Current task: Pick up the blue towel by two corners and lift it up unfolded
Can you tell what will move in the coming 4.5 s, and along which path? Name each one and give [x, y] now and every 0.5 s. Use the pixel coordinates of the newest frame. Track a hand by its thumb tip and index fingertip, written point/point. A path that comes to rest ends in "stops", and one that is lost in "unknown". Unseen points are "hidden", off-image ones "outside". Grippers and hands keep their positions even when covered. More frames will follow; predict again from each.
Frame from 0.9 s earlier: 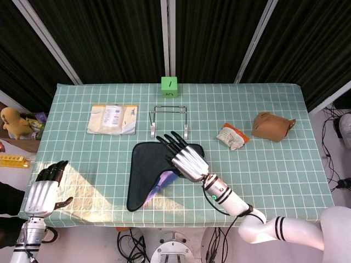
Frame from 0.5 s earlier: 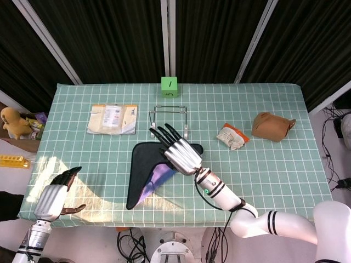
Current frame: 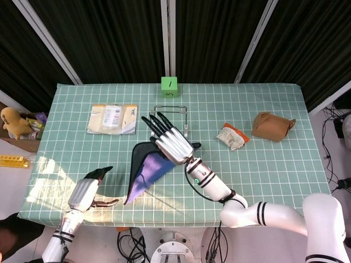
blue towel: [154, 166] [153, 163] [152, 162] [151, 160] [157, 156] [167, 150] [165, 125] [164, 110] [165, 124] [165, 124]
left robot hand: [118, 201]/[112, 167] [128, 198]/[122, 173] [127, 192]/[122, 176] [124, 184]/[119, 175] [120, 170]/[120, 165] [135, 149]/[137, 142] [133, 115]/[132, 110] [127, 89]/[124, 85] [120, 85]/[110, 54] [128, 110]/[118, 77]
right robot hand: [158, 149]/[155, 145] [156, 142]/[153, 138] [155, 140]/[152, 136] [161, 140]/[158, 136] [189, 146]/[187, 141] [201, 149]/[200, 142] [200, 117]/[198, 110] [200, 94]/[200, 87] [203, 84]/[216, 55] [233, 127]/[235, 94]

